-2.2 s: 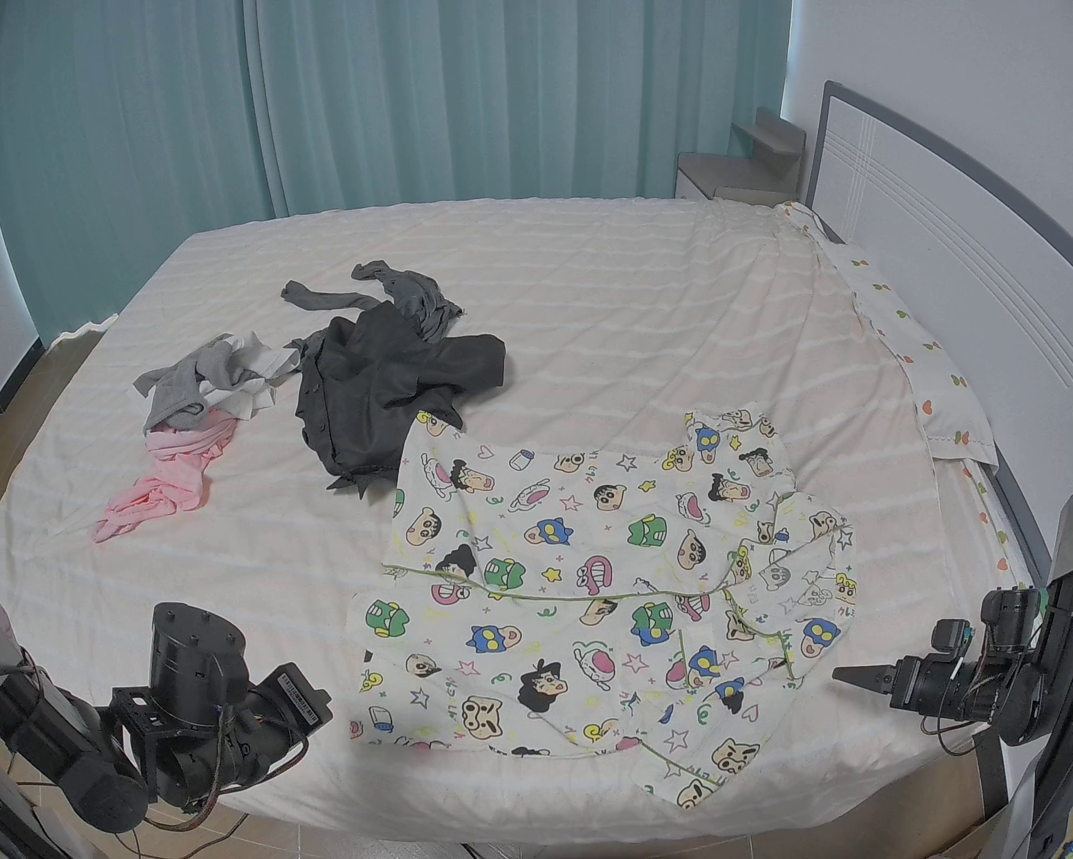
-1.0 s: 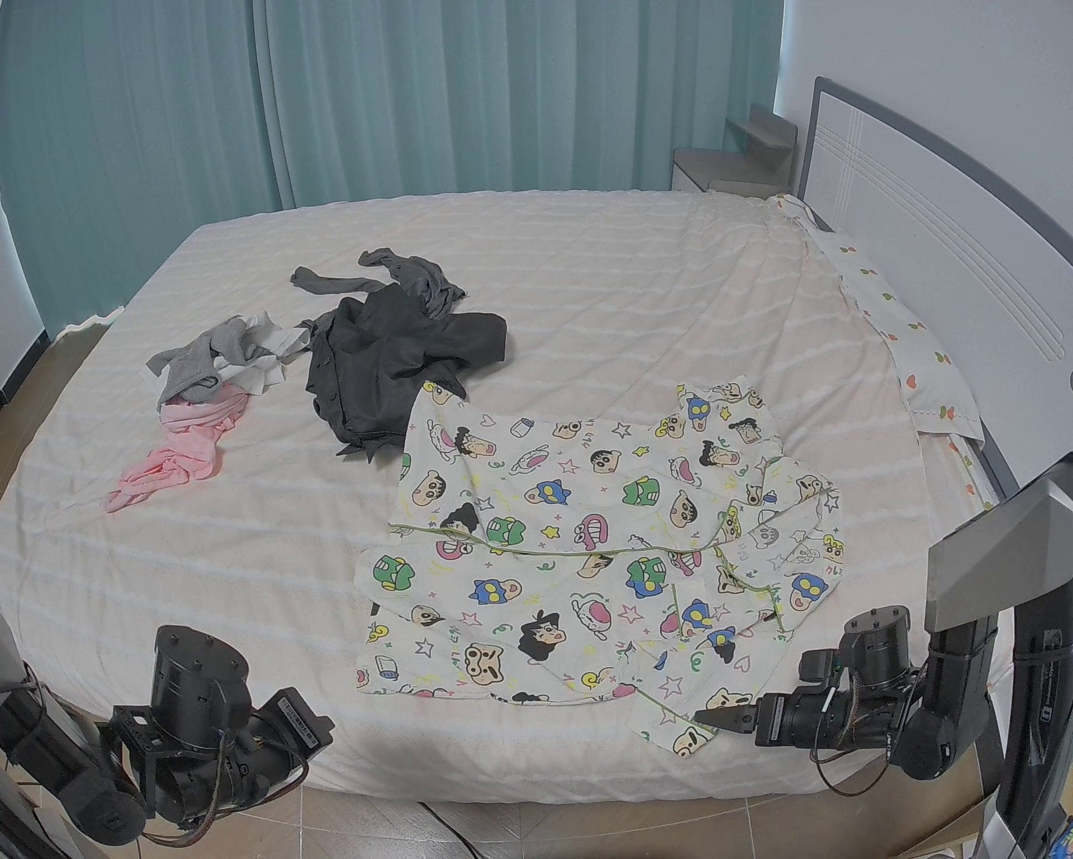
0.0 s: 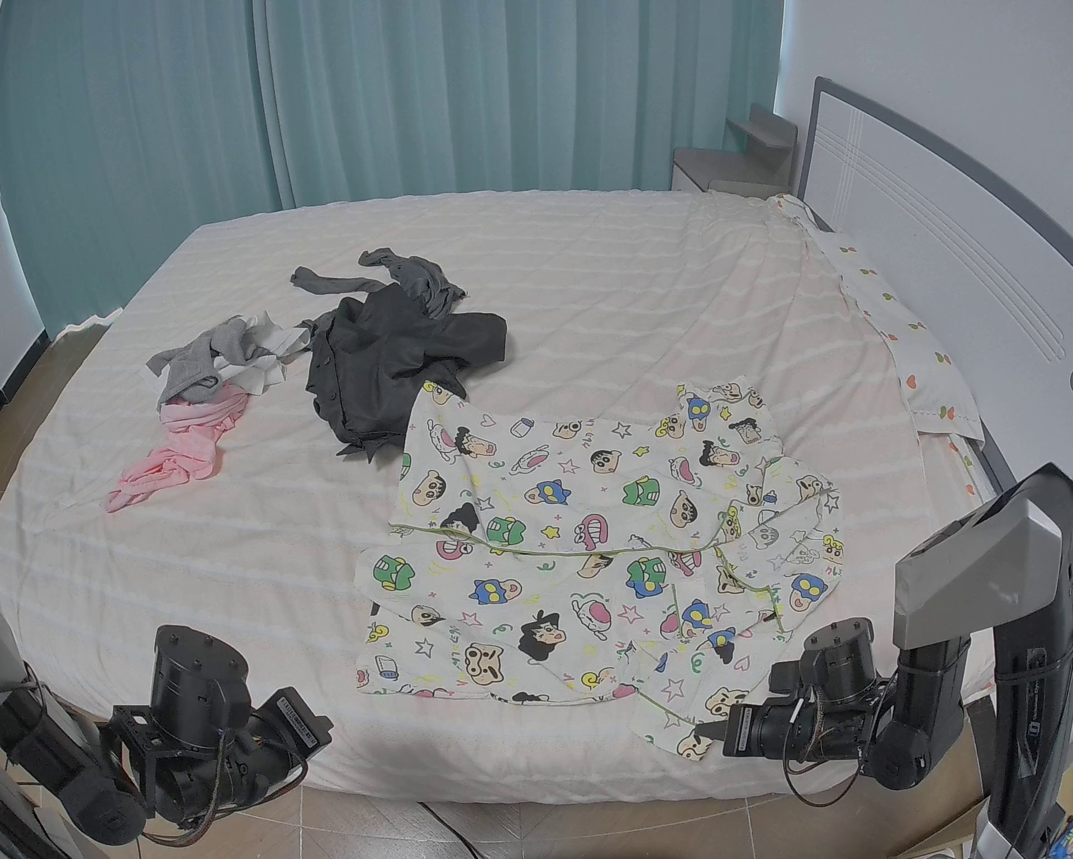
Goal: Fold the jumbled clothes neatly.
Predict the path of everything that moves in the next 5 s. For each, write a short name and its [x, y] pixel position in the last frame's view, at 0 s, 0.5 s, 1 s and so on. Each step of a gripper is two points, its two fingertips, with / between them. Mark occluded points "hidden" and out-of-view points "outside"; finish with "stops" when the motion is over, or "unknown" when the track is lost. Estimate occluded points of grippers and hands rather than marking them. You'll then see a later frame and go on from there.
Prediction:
white cartoon-print pajama shirt: [607, 557] [610, 560] [615, 565] [621, 571] [622, 572] [622, 572] [622, 572] [622, 573] [619, 576] [616, 587] [614, 595]
robot's left gripper: [325, 724]/[327, 722] [325, 726]/[327, 724] [325, 727]/[327, 725] [331, 738]/[333, 736] [372, 739]/[374, 738] [334, 739]/[393, 694] [355, 703]/[414, 655] [367, 690]/[419, 645] [377, 685]/[380, 683] [355, 718]/[358, 716] [356, 734]/[359, 732]
robot's right gripper: [697, 722]/[700, 722] [742, 725]/[744, 726] [787, 751]/[789, 751] [820, 754]/[823, 754] [825, 758]/[827, 757] [823, 760]/[824, 760] [821, 761]/[823, 761] [821, 761]/[823, 761] [823, 763]/[824, 763] [828, 773]/[830, 773] [832, 784]/[834, 784]

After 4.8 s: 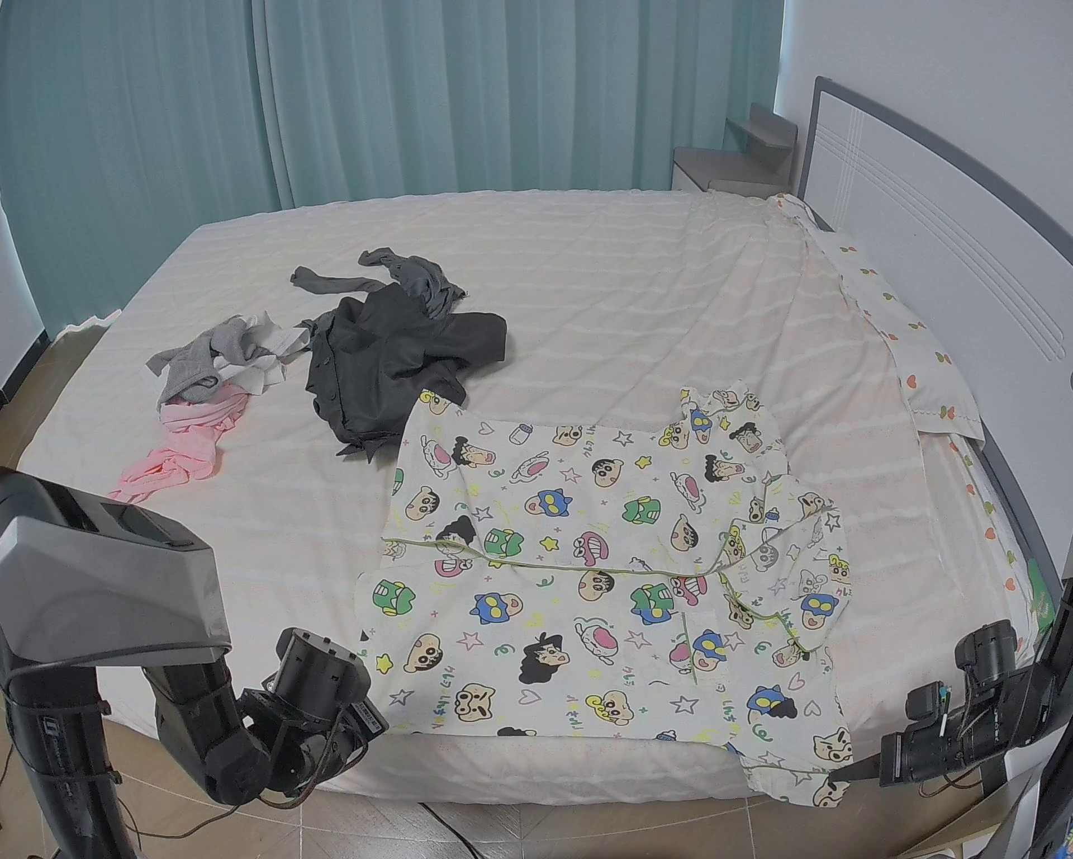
white cartoon-print pajama shirt: [615, 589] [612, 604] [612, 585] [612, 566] [610, 555] [609, 548] stops
robot's left gripper: [355, 723]/[358, 721] [349, 748]/[352, 746] [359, 701]/[363, 699] [370, 628]/[373, 625] [380, 573]/[383, 570] [383, 556]/[385, 553] [379, 548]/[394, 532] [359, 561]/[412, 506] [363, 586]/[419, 533] [367, 613]/[423, 564] [366, 618]/[421, 569]
robot's right gripper: [832, 774]/[833, 774] [835, 785]/[837, 784] [845, 738]/[846, 738] [850, 661]/[851, 661] [835, 601]/[836, 601] [829, 562]/[830, 563] [823, 552]/[824, 553] [822, 551]/[823, 552] [823, 532]/[824, 534] [808, 542]/[812, 546] [810, 528]/[841, 564]

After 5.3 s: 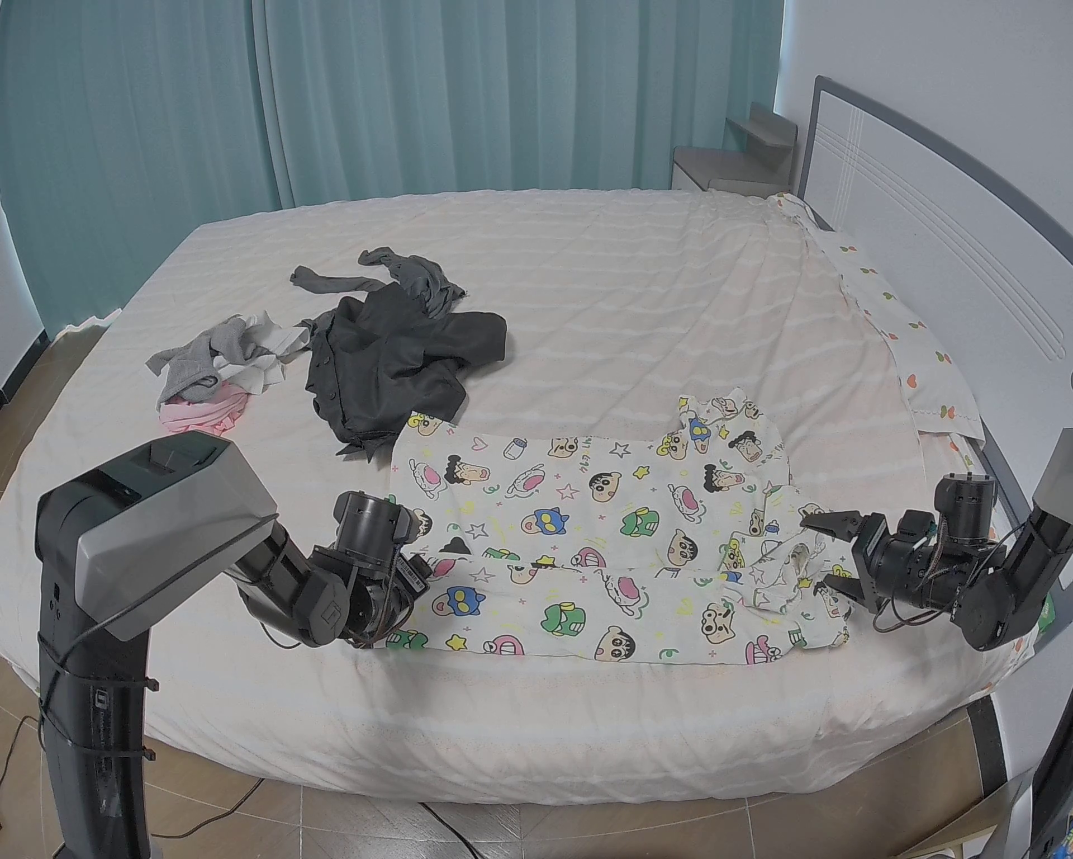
robot's left gripper: [364, 618]/[419, 570] [359, 619]/[413, 570] [357, 620]/[410, 572] [347, 592]/[399, 538] [322, 612]/[371, 545] [306, 636]/[346, 564] [301, 646]/[339, 573] [301, 653]/[340, 581] [303, 660]/[341, 589] [304, 666]/[344, 596] [305, 669]/[345, 600]
robot's right gripper: [801, 516]/[823, 571] [779, 557]/[806, 612] [798, 553]/[825, 605] [794, 534]/[825, 586] [774, 548]/[809, 596] [766, 546]/[800, 590] [782, 573]/[784, 575] [777, 558]/[779, 560] [789, 555]/[792, 558] [793, 598]/[795, 600] [774, 612]/[796, 635]

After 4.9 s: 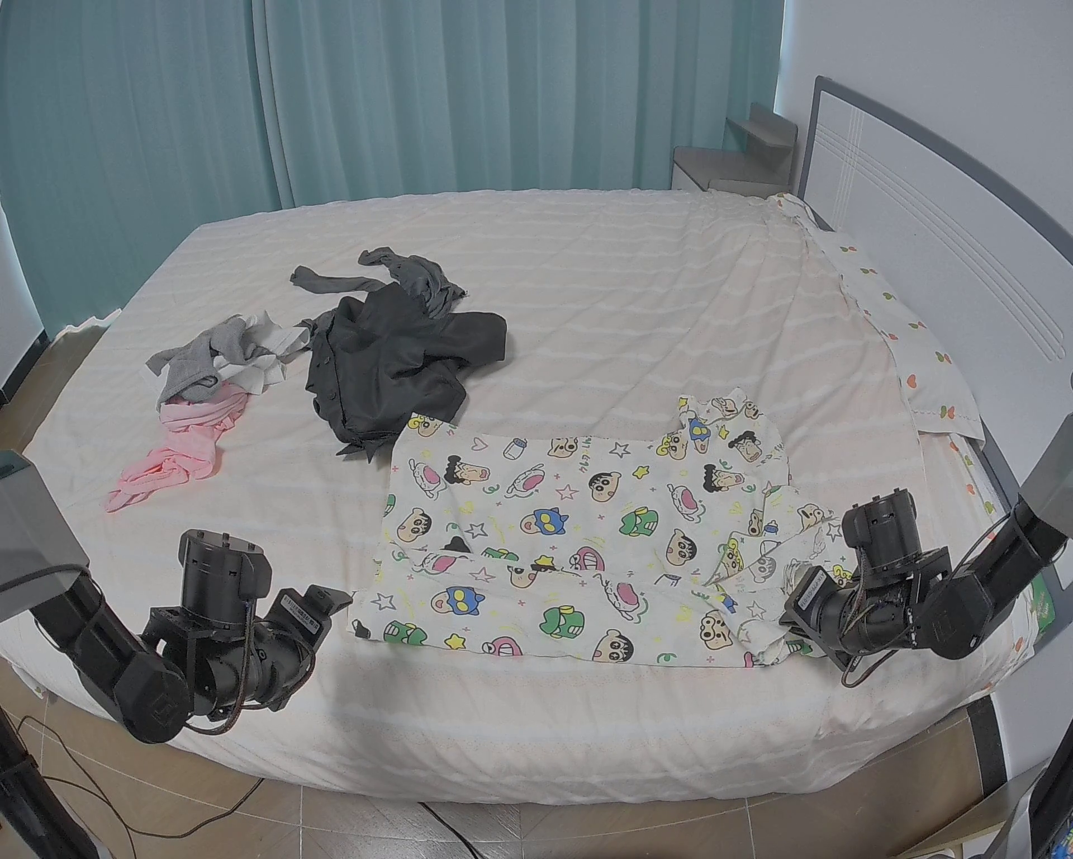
white cartoon-print pajama shirt: [607, 544] [609, 545] [609, 545] [609, 545] [609, 545] [609, 549] [610, 574] [614, 625] [617, 647] stops
robot's left gripper: [305, 669]/[345, 600] [306, 671]/[346, 603] [307, 672]/[346, 603] [309, 677]/[349, 609] [310, 679]/[350, 612] [322, 652]/[363, 583] [344, 624]/[400, 565] [332, 588]/[400, 547] [319, 552]/[395, 540] [361, 547]/[430, 539] [402, 547]/[406, 546]
robot's right gripper: [782, 612]/[788, 620] [771, 609]/[819, 661] [785, 547]/[827, 608] [753, 547]/[790, 601] [779, 580]/[813, 631] [814, 541]/[841, 596] [825, 525]/[852, 581] [823, 530]/[850, 584] [814, 541]/[843, 593] [805, 561]/[839, 607] [806, 524]/[848, 563]

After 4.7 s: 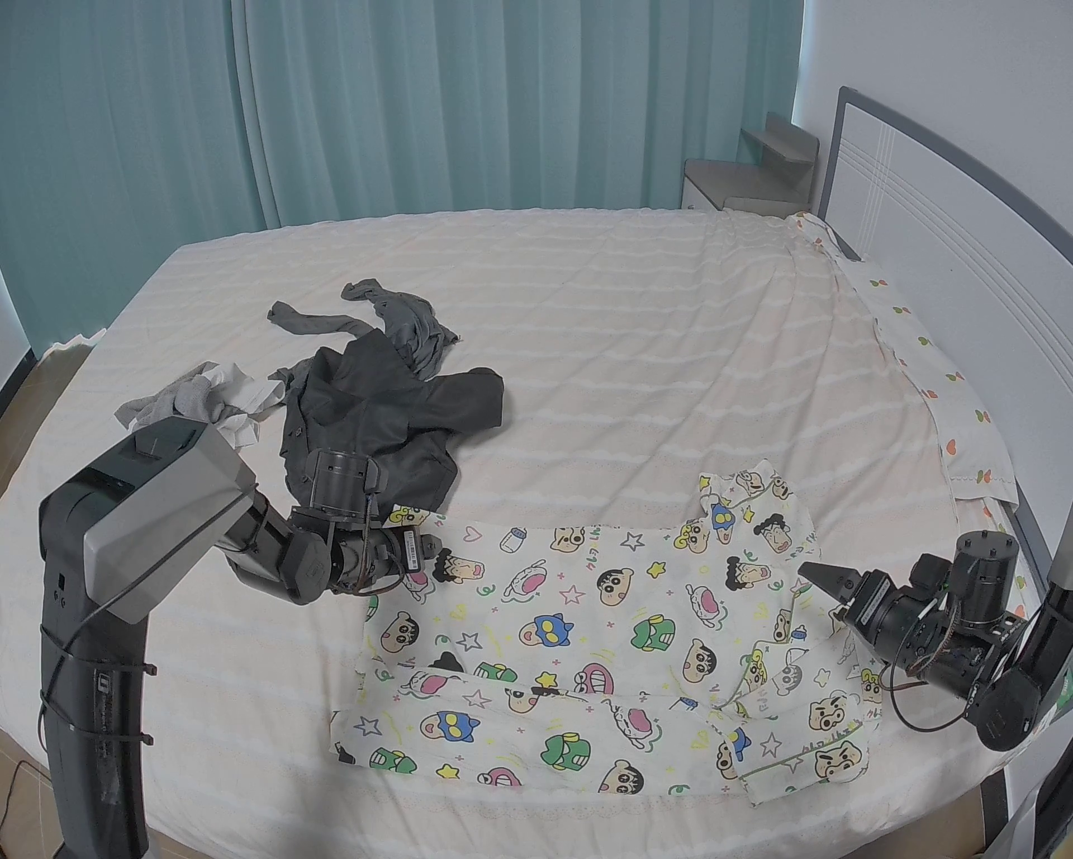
robot's left gripper: [370, 549]/[432, 541] [399, 540]/[401, 540] [394, 534]/[396, 534] [397, 532]/[400, 532] [393, 532]/[396, 531] [382, 515]/[385, 514] [384, 504]/[386, 503] [383, 504]/[386, 504] [383, 507]/[385, 506] [380, 499]/[383, 498] [367, 501]/[370, 500]
robot's right gripper: [805, 560]/[842, 604] [795, 508]/[845, 539] [771, 490]/[822, 511] [750, 497]/[798, 515] [776, 509]/[778, 510] [791, 486]/[793, 487] [794, 494]/[796, 495] [760, 489]/[802, 504] [743, 499]/[754, 502] [763, 483]/[765, 484] [771, 492]/[773, 493]

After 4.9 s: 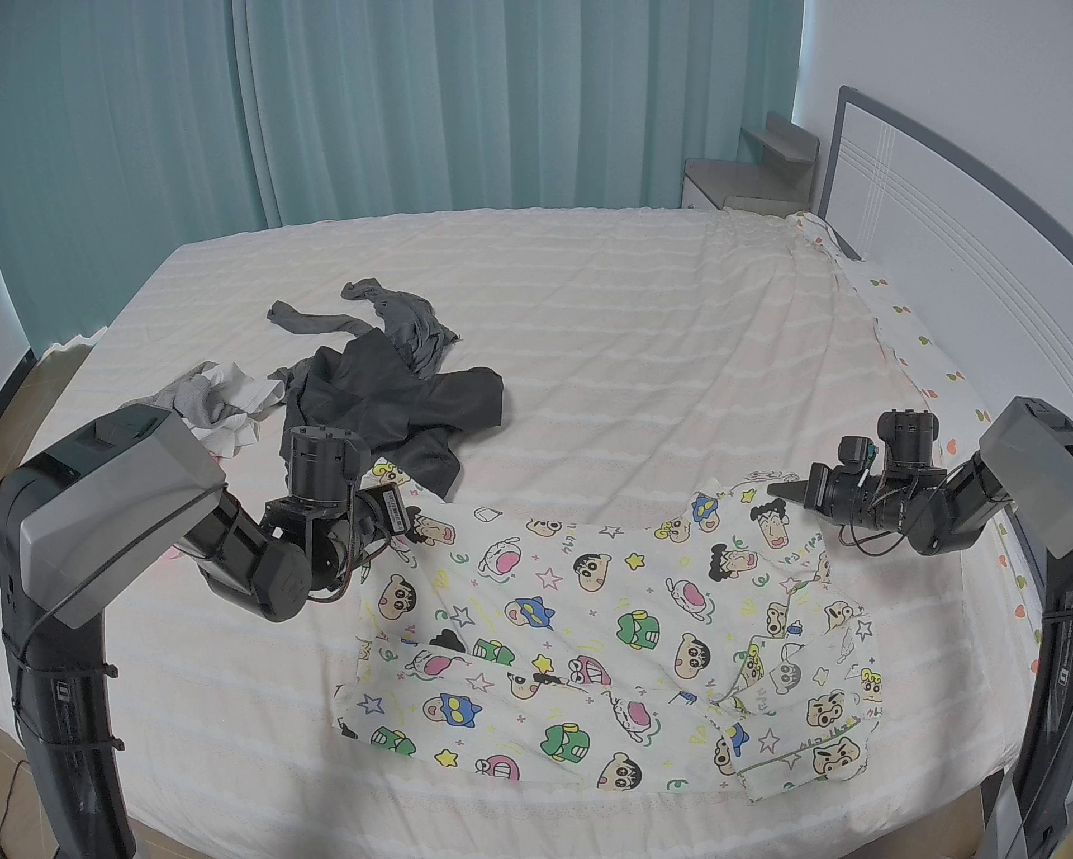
robot's left gripper: [369, 498]/[372, 497] [364, 507]/[367, 506] [362, 521]/[365, 521] [362, 525]/[365, 525] [361, 533]/[363, 532] stops
robot's right gripper: [770, 483]/[771, 484] [791, 509]/[793, 510] [801, 531]/[802, 532] [785, 527]/[806, 532] [783, 549]/[815, 543] [798, 542]/[829, 527] [815, 560]/[844, 538] [796, 594]/[826, 561] [769, 601]/[800, 565] [753, 589]/[784, 562] [780, 554]/[782, 553]

